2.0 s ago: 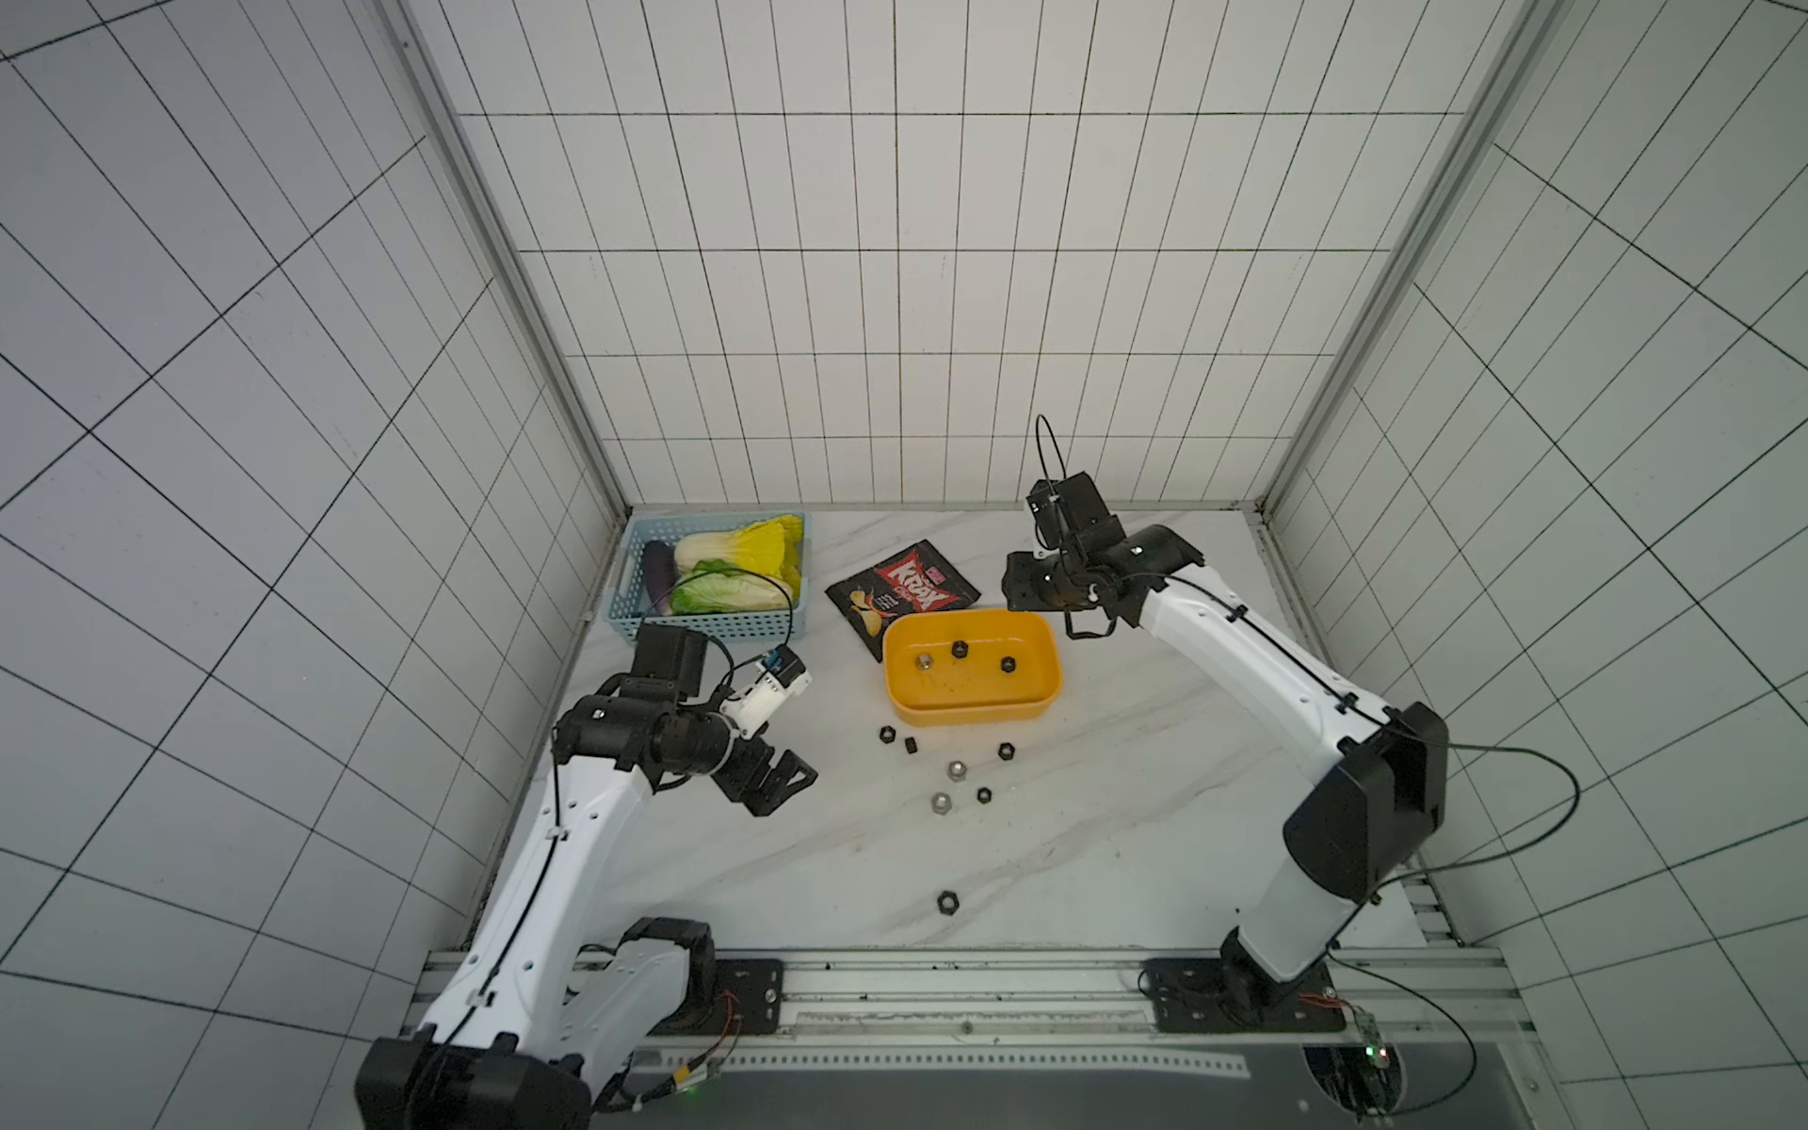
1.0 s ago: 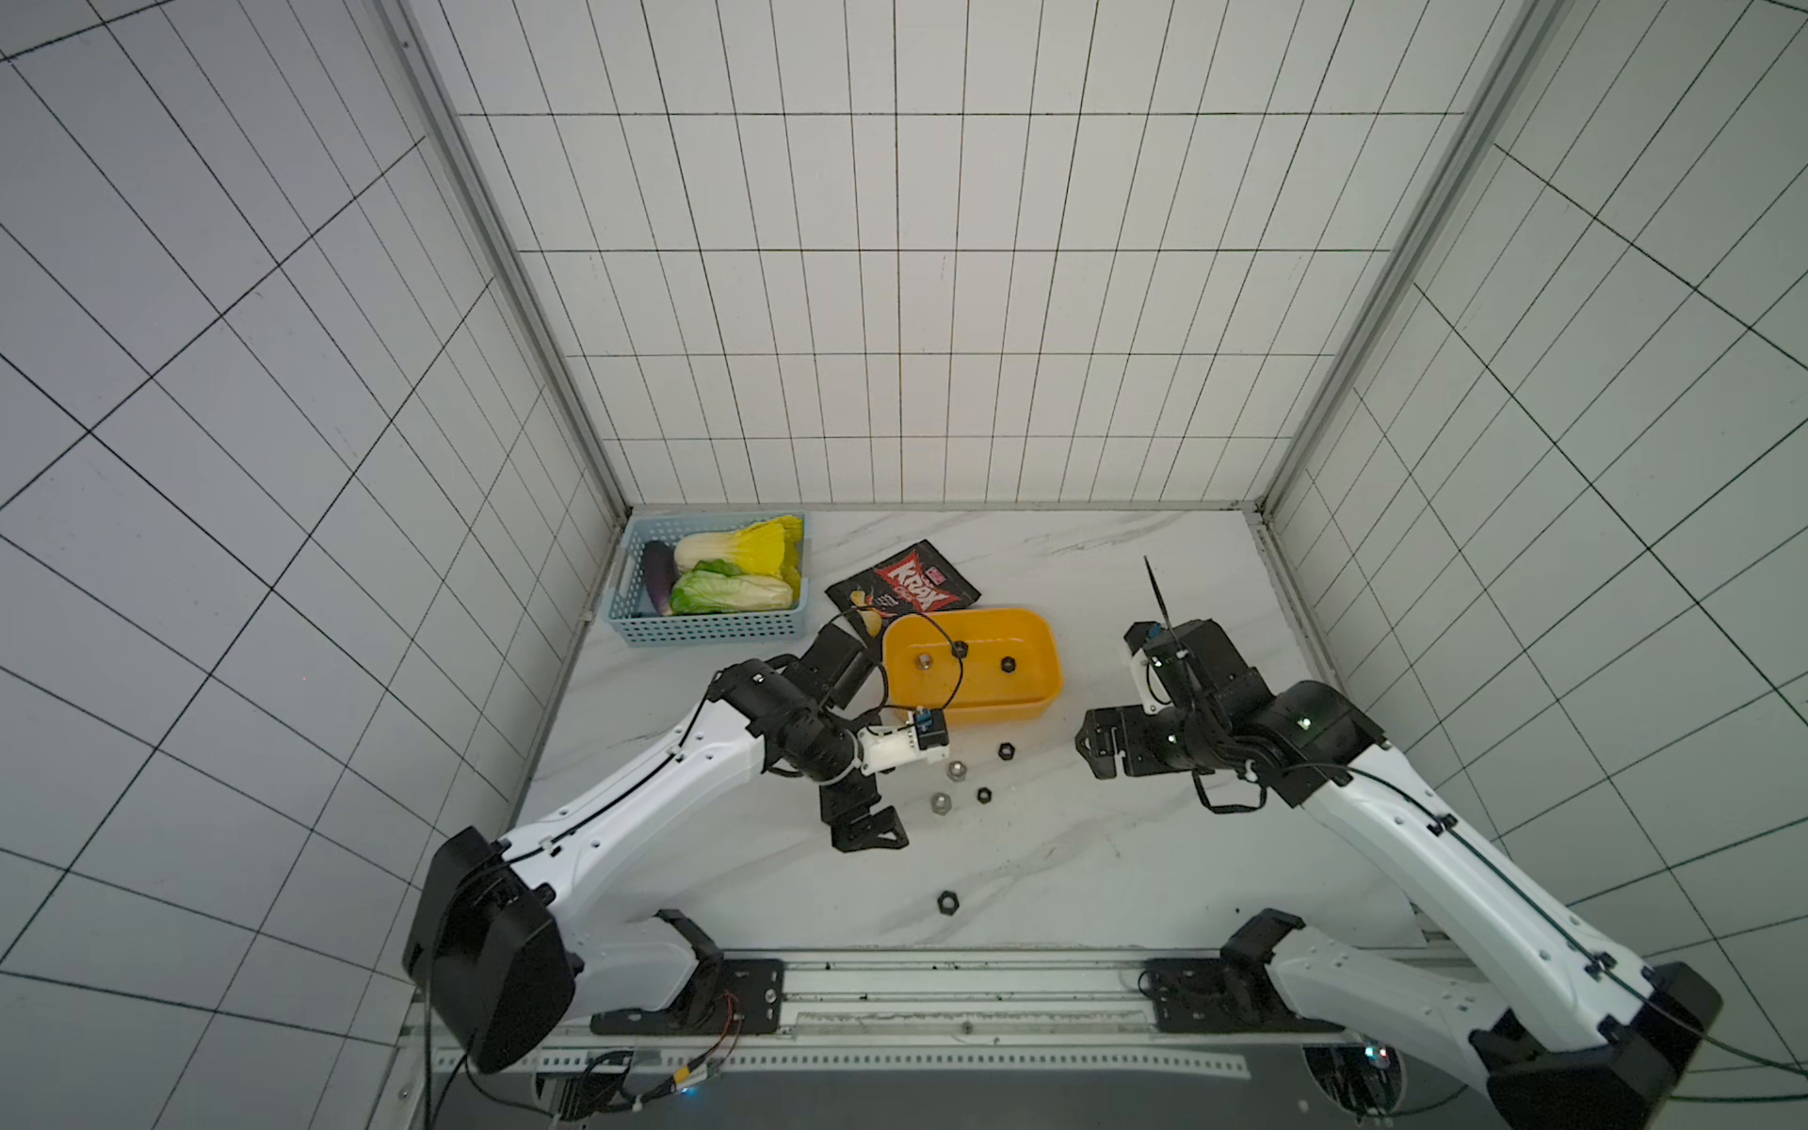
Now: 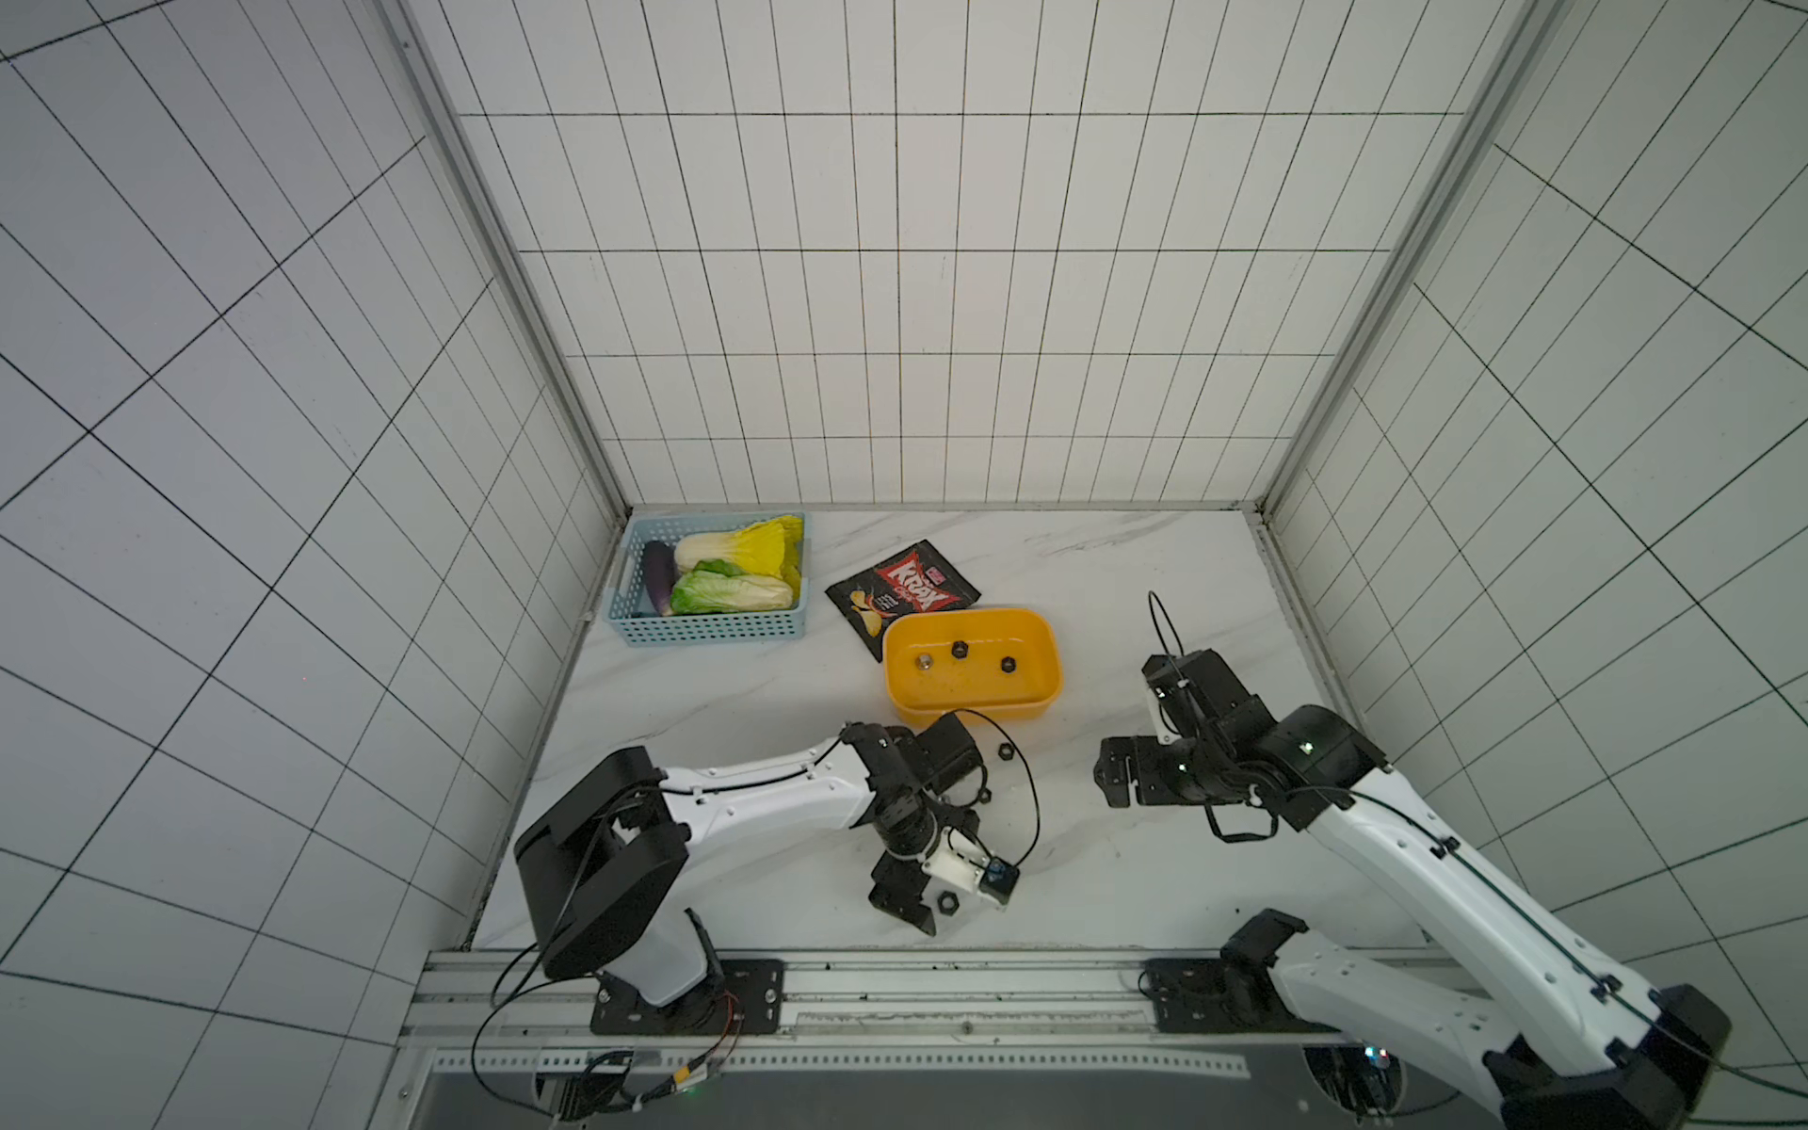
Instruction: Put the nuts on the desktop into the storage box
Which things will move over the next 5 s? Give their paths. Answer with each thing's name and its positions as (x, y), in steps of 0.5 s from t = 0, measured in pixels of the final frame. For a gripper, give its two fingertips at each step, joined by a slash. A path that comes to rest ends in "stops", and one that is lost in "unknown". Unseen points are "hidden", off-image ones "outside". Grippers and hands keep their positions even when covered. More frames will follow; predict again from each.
robot's left gripper: (966, 861)/(930, 929) (962, 875)/(933, 923) (962, 879)/(945, 910) (958, 879)/(947, 902) (948, 868)/(940, 889) (943, 819)/(939, 840) (938, 739)/(940, 760) (942, 672)/(946, 692) (936, 640)/(943, 656) (940, 639)/(948, 653) (945, 655)/(953, 669)

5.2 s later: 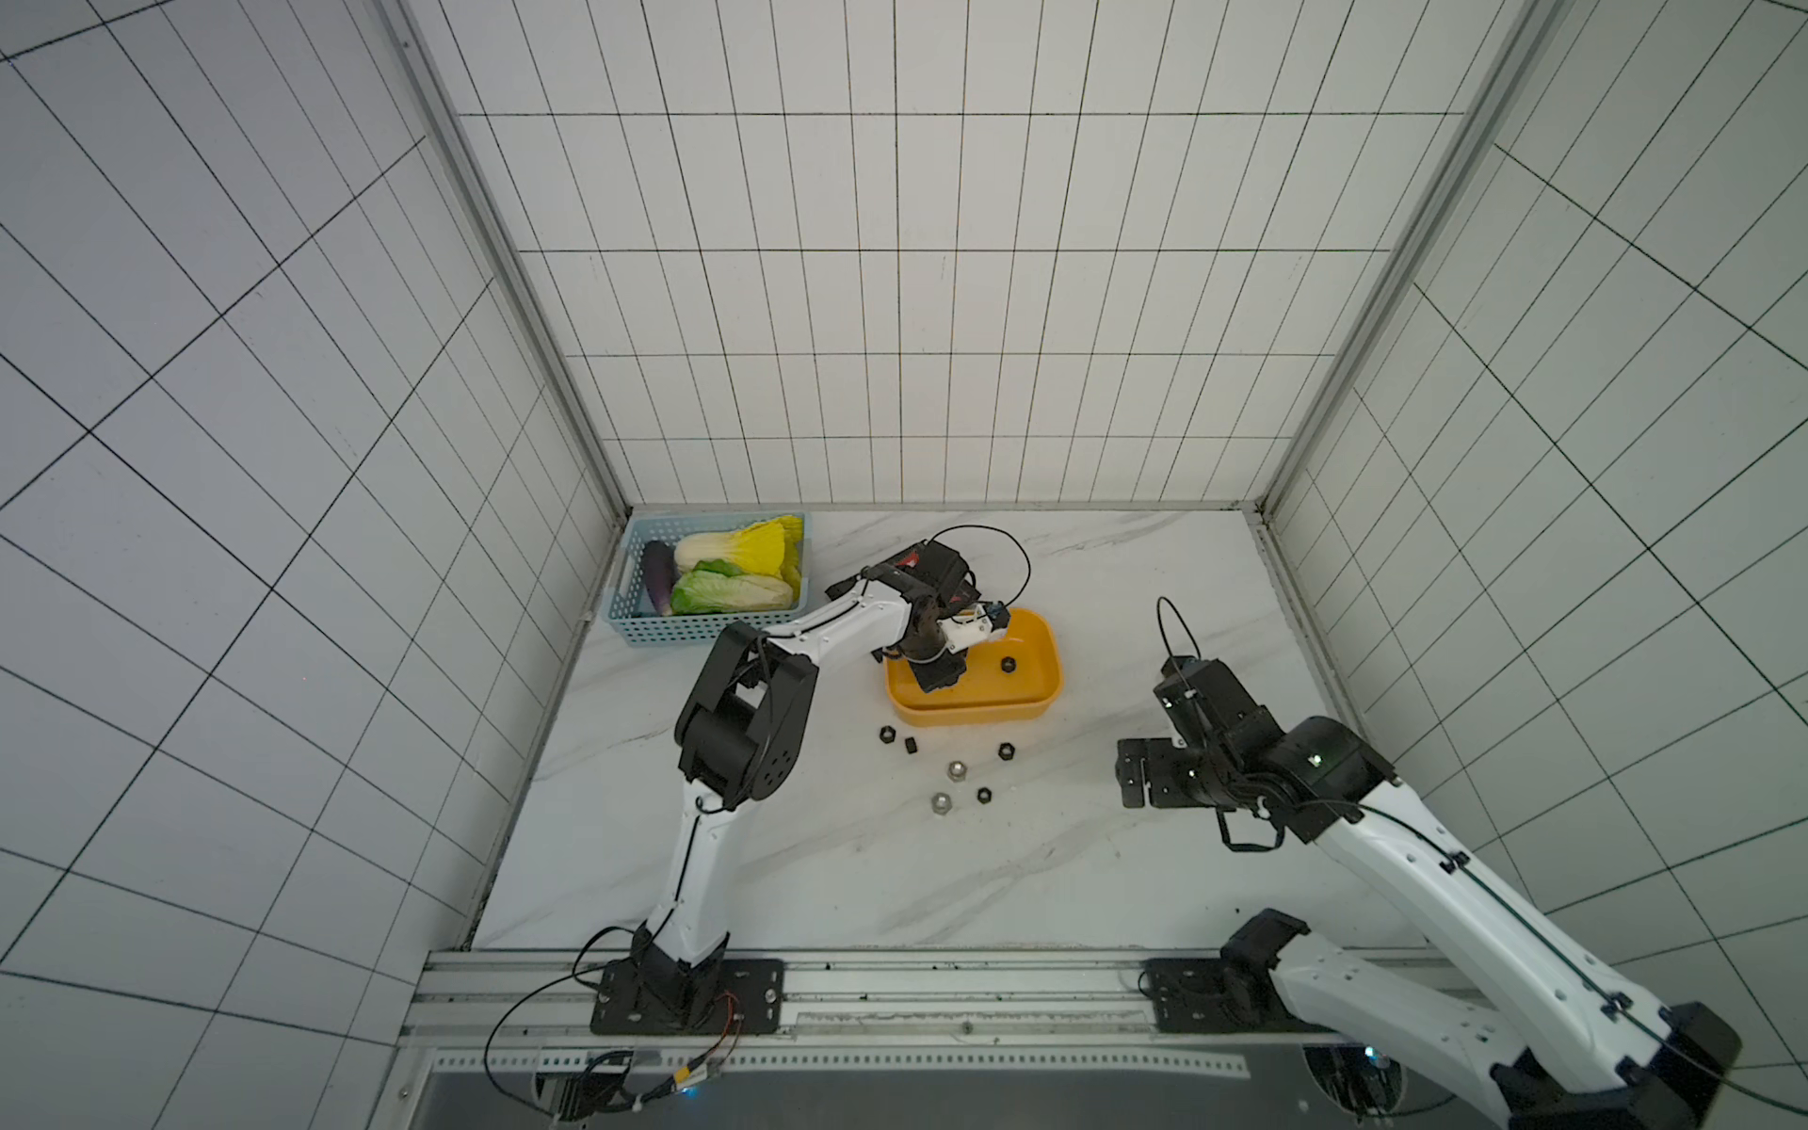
robot's left gripper: (945, 667)/(952, 681) (942, 662)/(954, 688) (942, 640)/(956, 669) (873, 638)/(893, 671) (785, 673)/(811, 700) (764, 700)/(792, 724) (753, 710)/(782, 732) (749, 726)/(778, 747) stops
robot's right gripper: (1119, 772)/(1200, 770) (1119, 772)/(1200, 770) (1118, 772)/(1199, 770) (1106, 776)/(1185, 773) (1081, 761)/(1156, 757) (1048, 773)/(1120, 760) (1018, 794)/(1085, 773) (1000, 806)/(1063, 782) (984, 798)/(1030, 778) (980, 800)/(1011, 786) (974, 797)/(1000, 786)

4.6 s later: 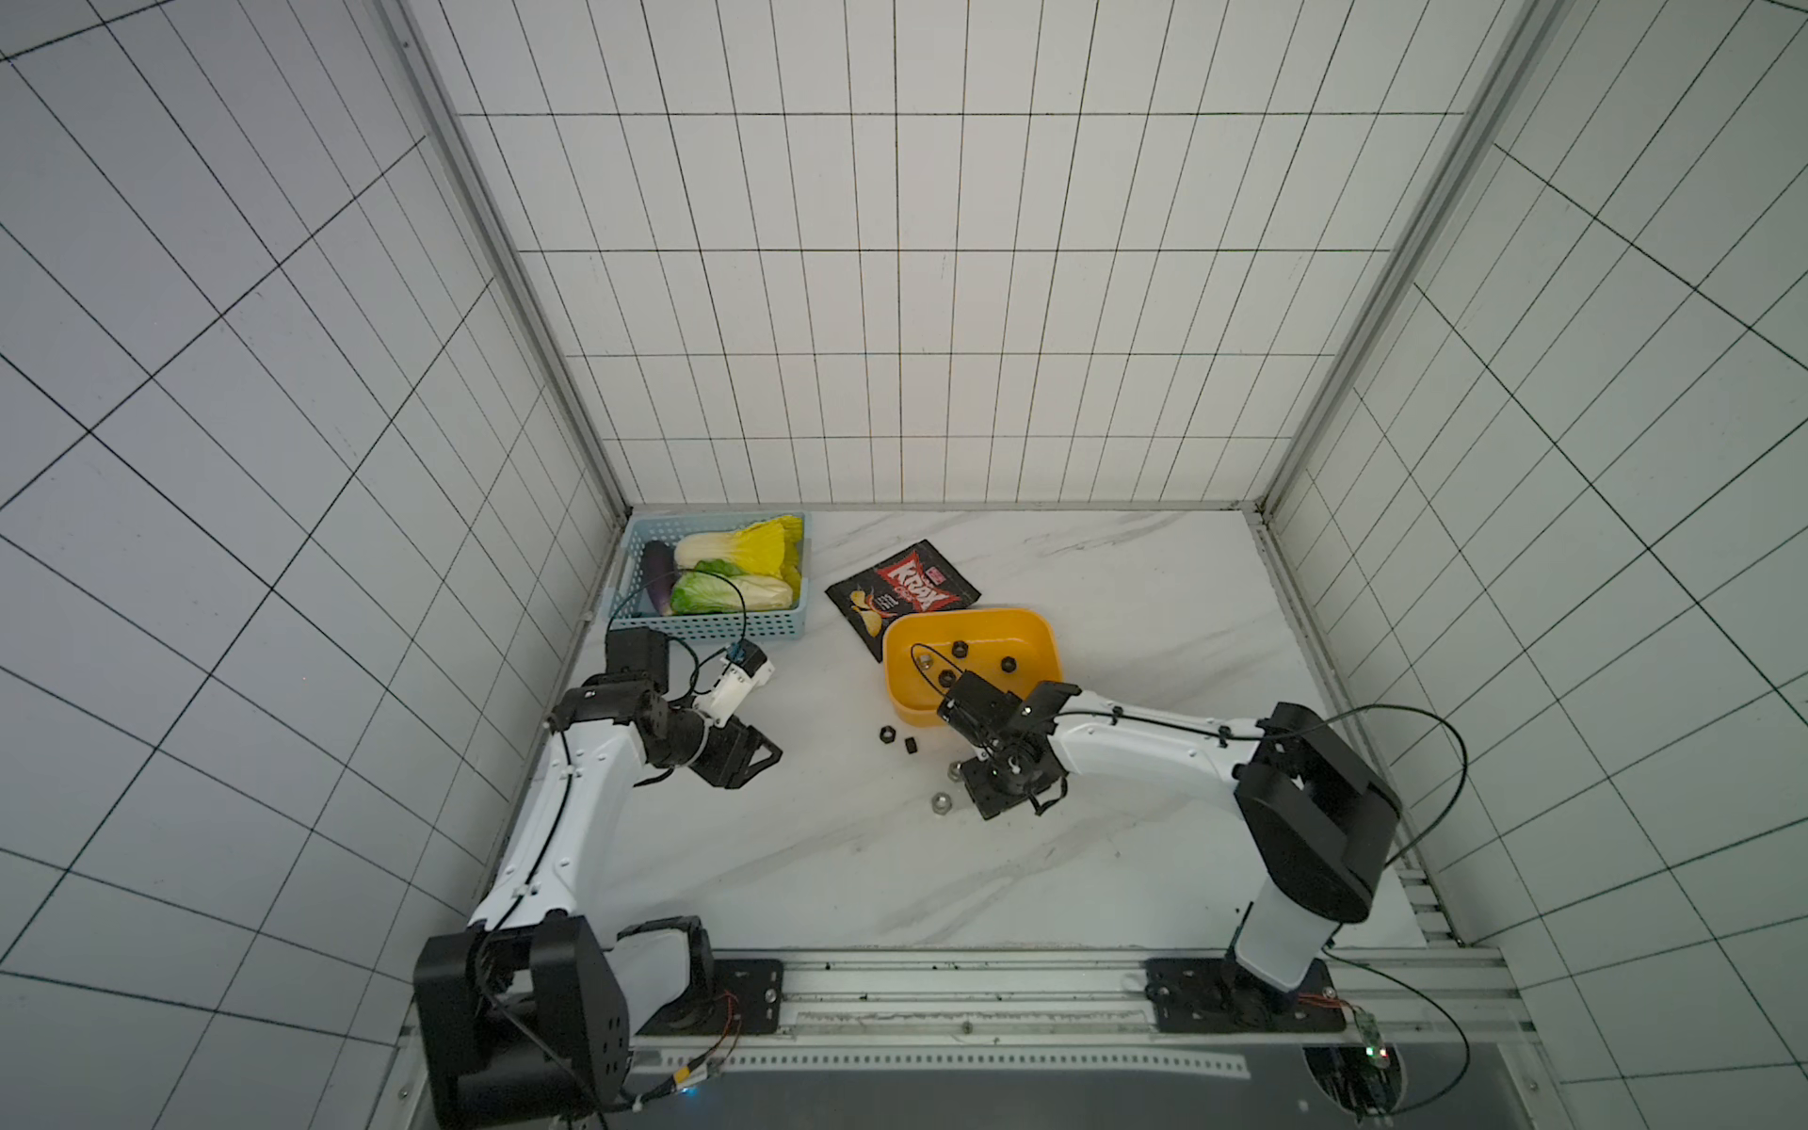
robot's right gripper: (980, 799)/(1010, 786) (974, 798)/(999, 787) (978, 792)/(990, 786) (976, 792)/(998, 782) (977, 797)/(998, 788) (979, 796)/(999, 788) (984, 793)/(998, 788) (999, 766)/(1013, 761) (1024, 663)/(1036, 660) (1017, 632)/(1029, 630) (1014, 643)/(1025, 641)

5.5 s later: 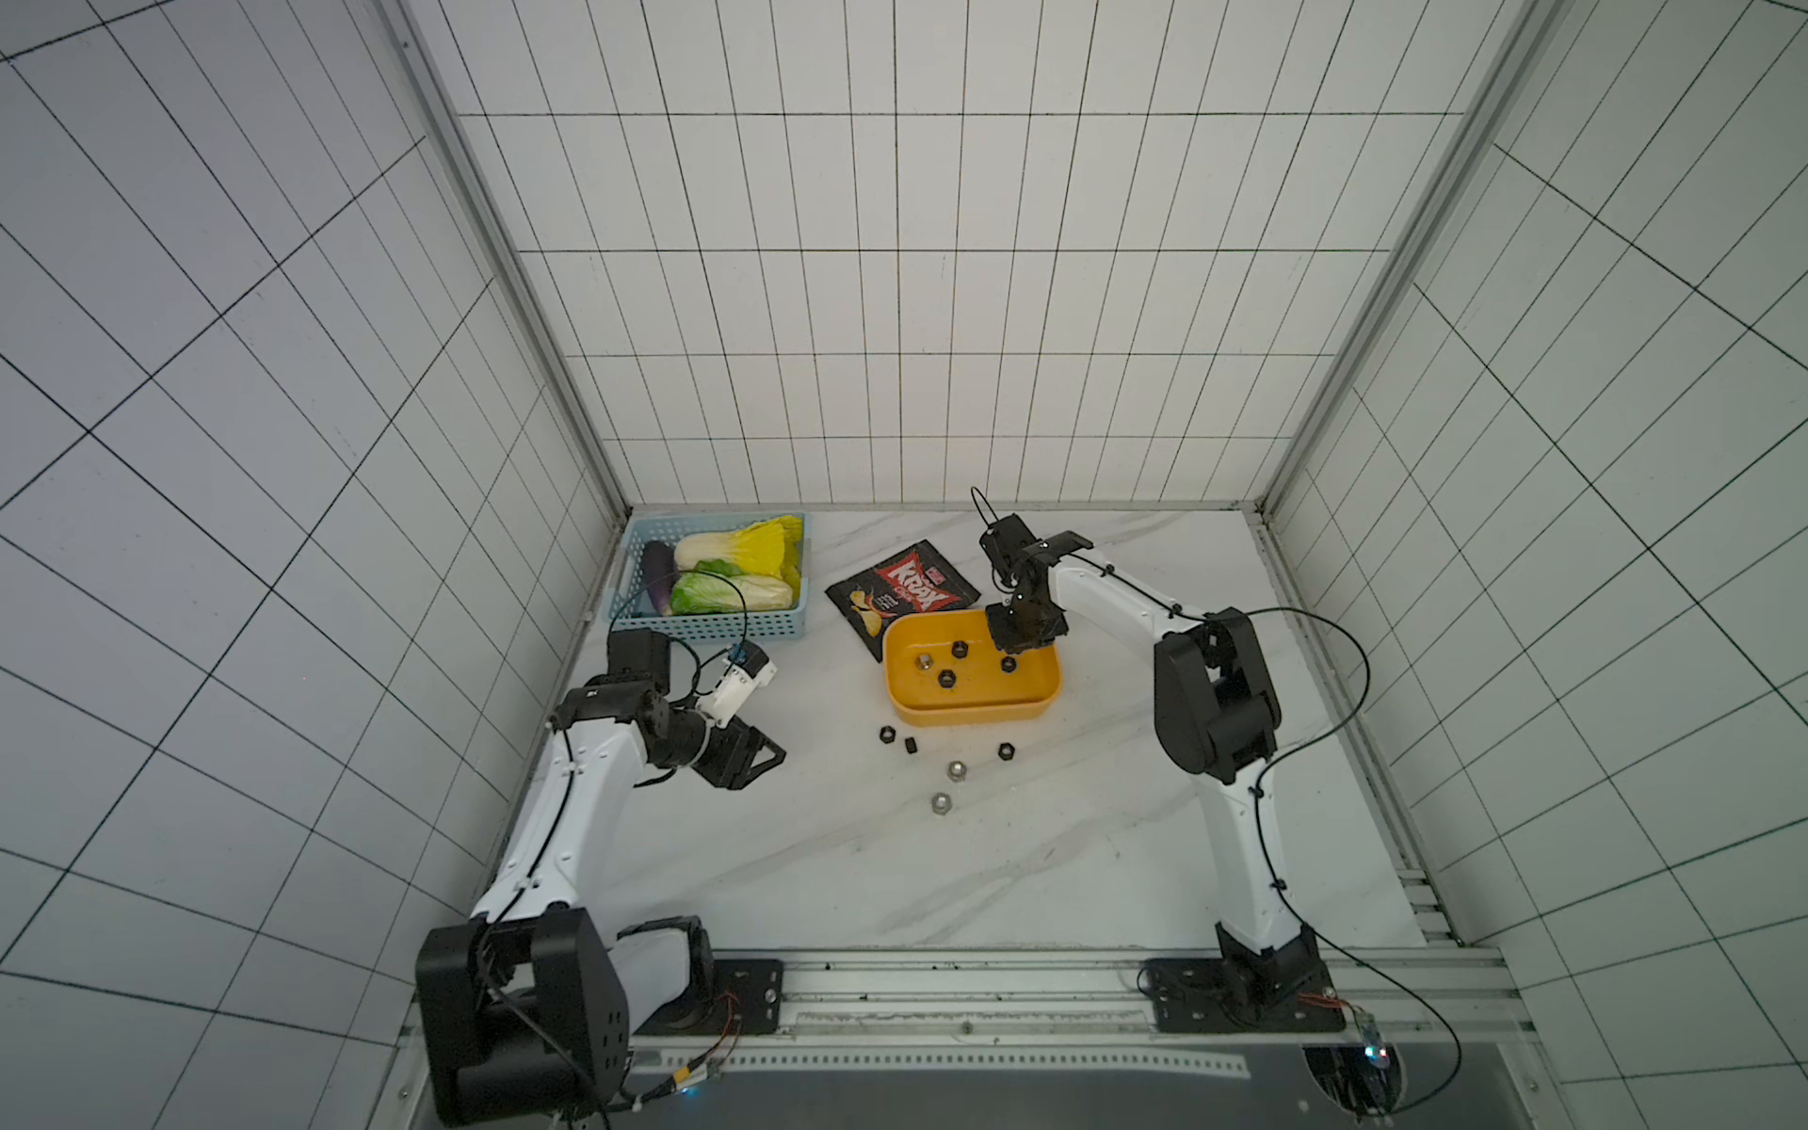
robot's left gripper: (752, 736)/(782, 757) (753, 737)/(782, 758) (767, 726)/(794, 750) (826, 718)/(847, 753) (854, 689)/(876, 725) (859, 674)/(881, 709) (857, 672)/(877, 709) (857, 672)/(875, 711) (858, 674)/(875, 713) (861, 691)/(875, 732) (876, 713)/(886, 756)
robot's right gripper: (1012, 645)/(1027, 641) (1008, 636)/(1037, 630) (1037, 591)/(1077, 586) (1071, 660)/(1122, 657) (1097, 749)/(1157, 745) (1090, 792)/(1149, 789) (1081, 809)/(1148, 807) stops

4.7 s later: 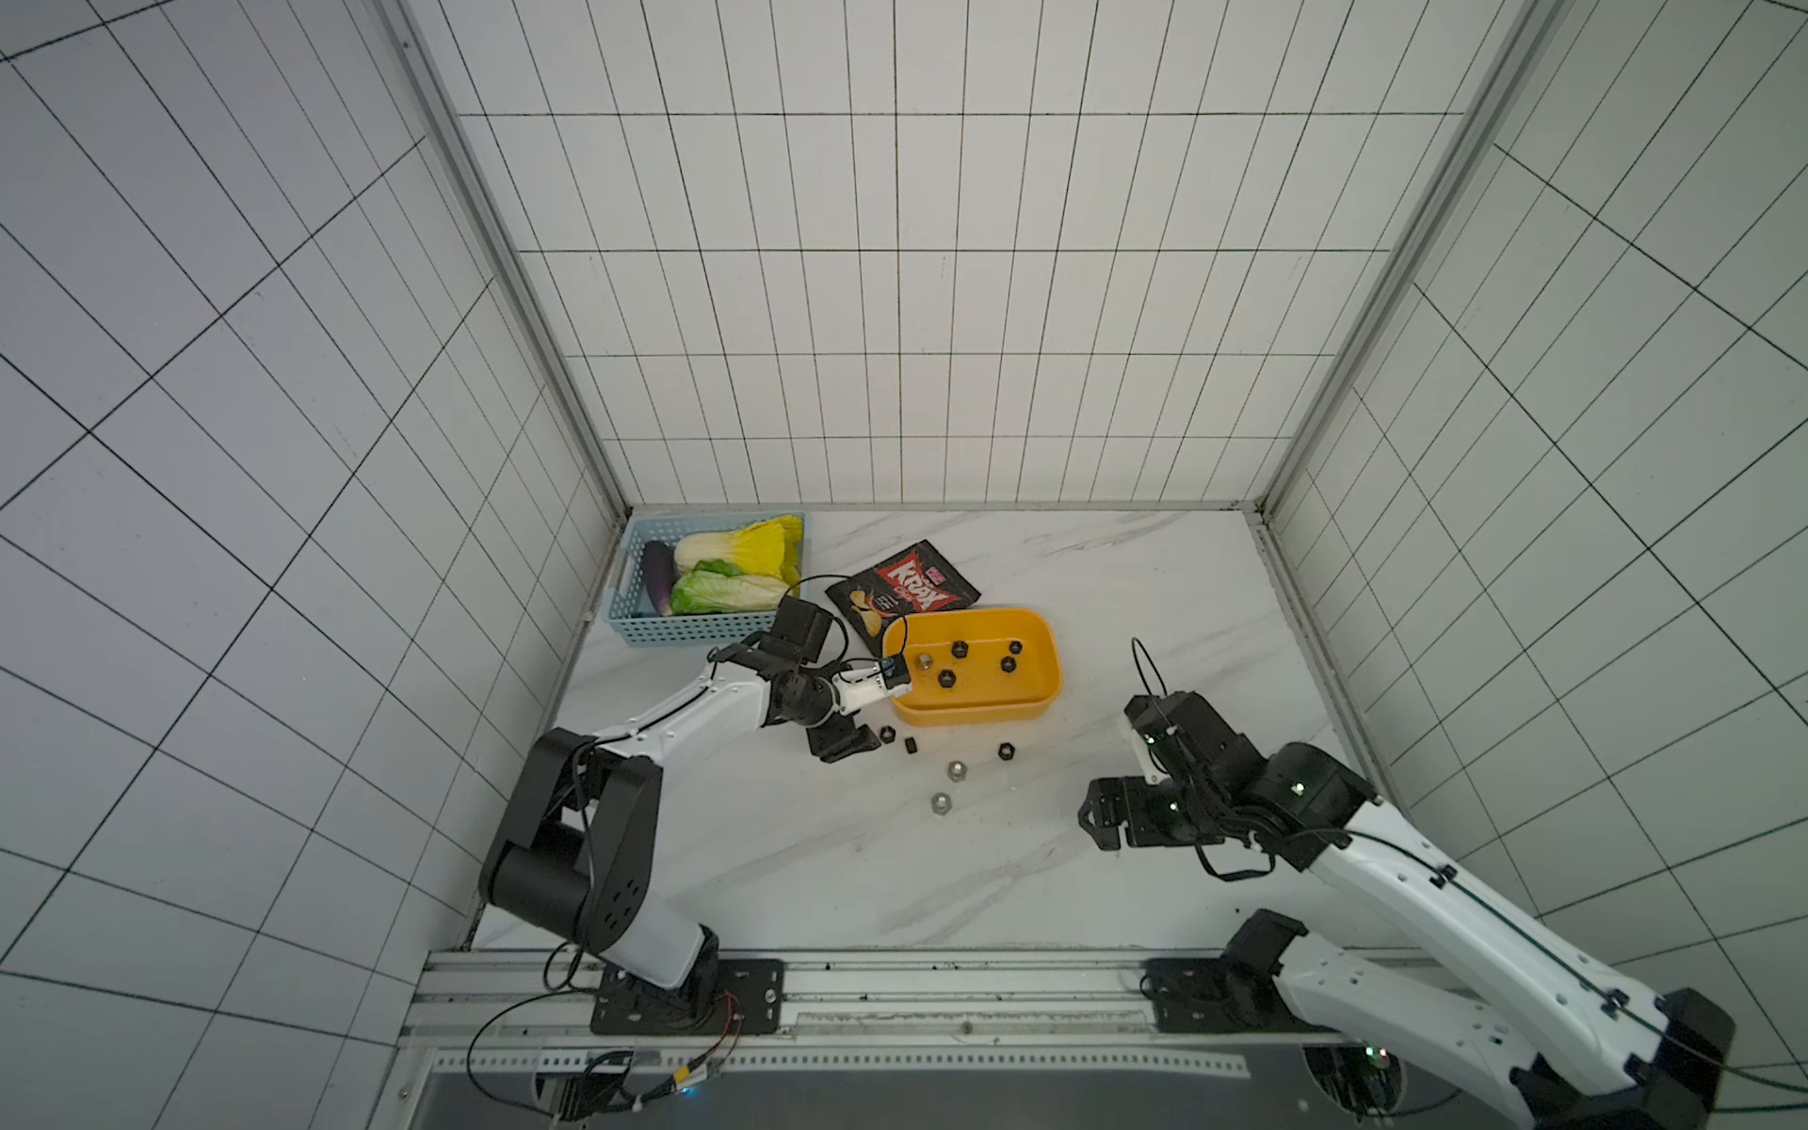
robot's left gripper: (864, 703)/(876, 745) (878, 718)/(888, 760) (884, 729)/(893, 767) (890, 729)/(896, 750) (883, 741)/(887, 755) (879, 739)/(882, 754) (918, 701)/(920, 718) (953, 675)/(955, 690) (963, 672)/(965, 686) (972, 665)/(975, 678) (978, 666)/(982, 679)
robot's right gripper: (1081, 820)/(1151, 817) (1081, 820)/(1151, 818) (1080, 821)/(1151, 818) (1081, 820)/(1152, 817) (1082, 819)/(1153, 816) (1082, 819)/(1153, 816) (1085, 810)/(1154, 807) (1102, 801)/(1169, 796) stops

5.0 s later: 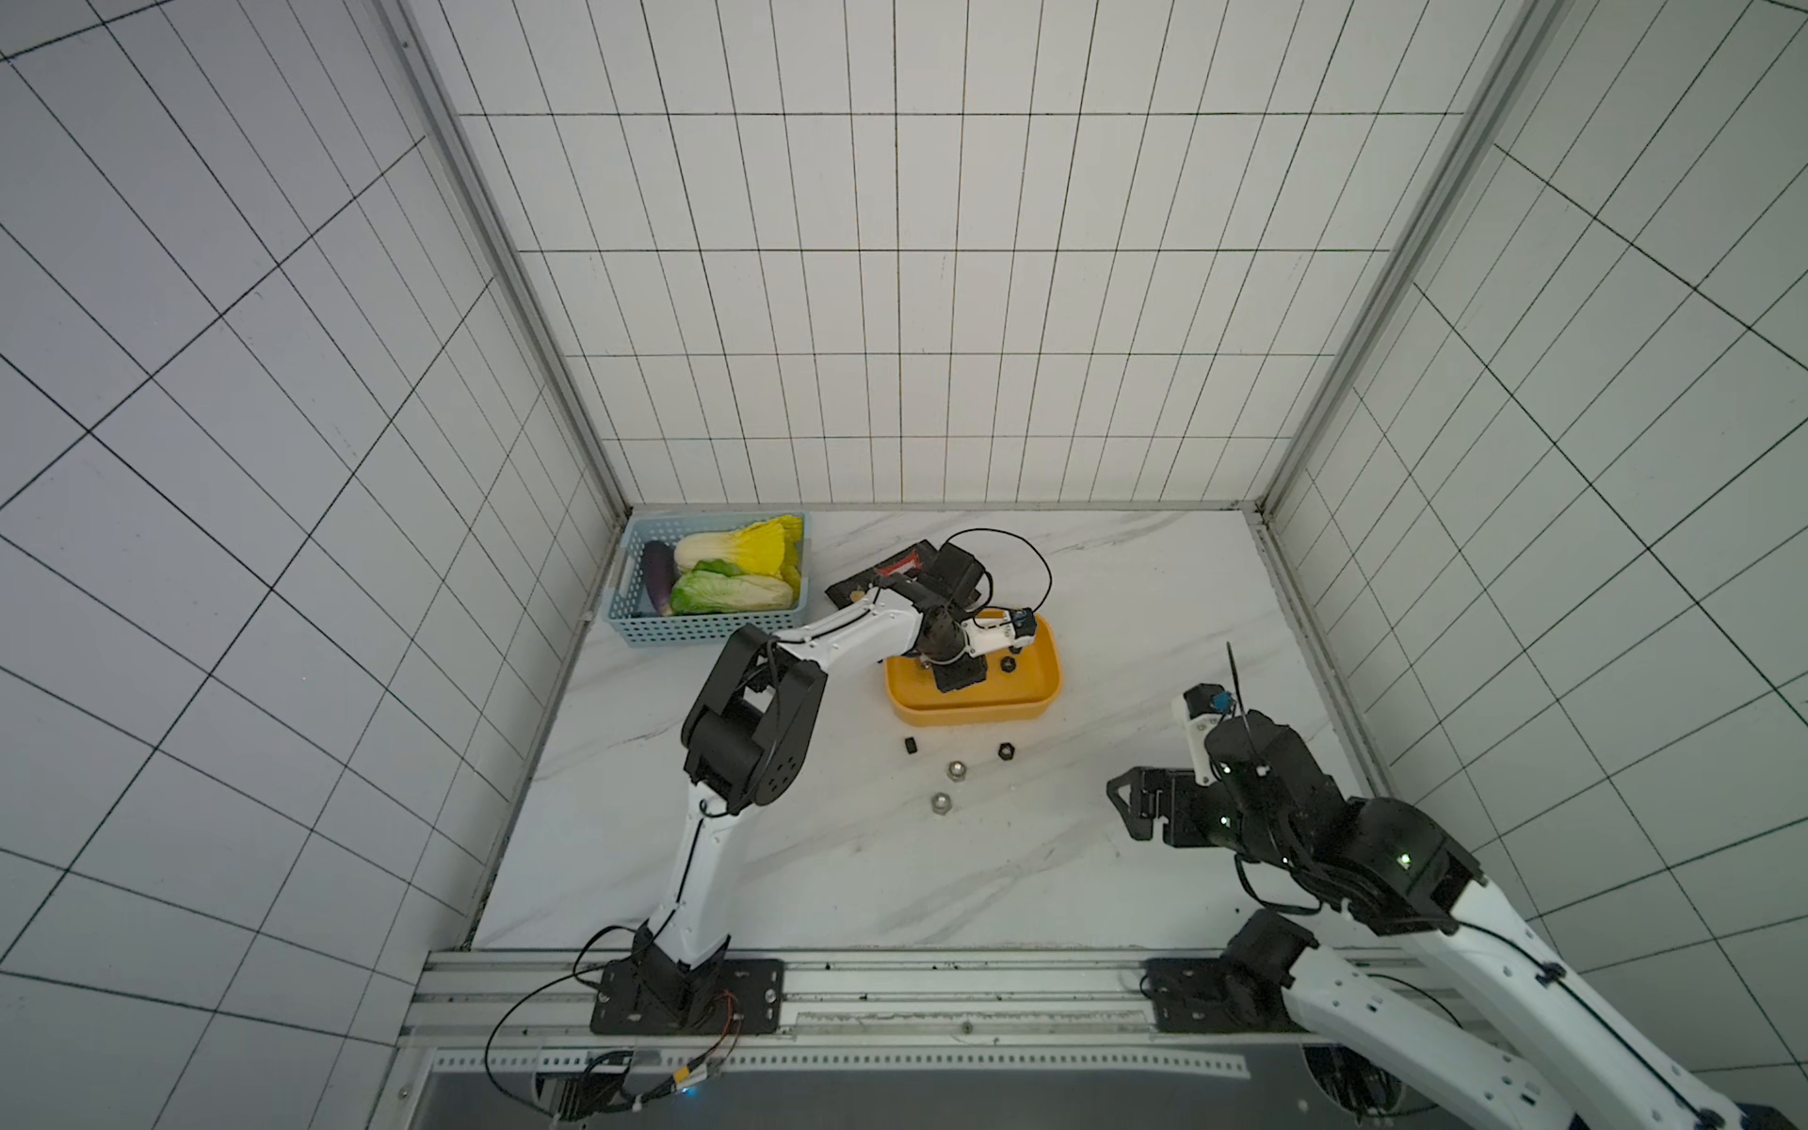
robot's left gripper: (978, 666)/(982, 679) (982, 661)/(986, 677) (982, 648)/(991, 672) (964, 619)/(981, 660) (851, 602)/(894, 655) (737, 648)/(789, 681) (691, 719)/(747, 741) stops
robot's right gripper: (1108, 789)/(1179, 790) (1108, 789)/(1179, 790) (1108, 789)/(1179, 790) (1094, 788)/(1167, 789) (1046, 755)/(1113, 751) (982, 745)/(1043, 731) (919, 748)/(965, 724) (908, 756)/(947, 729) (900, 752)/(925, 733) (905, 748)/(913, 743) (900, 725)/(908, 720)

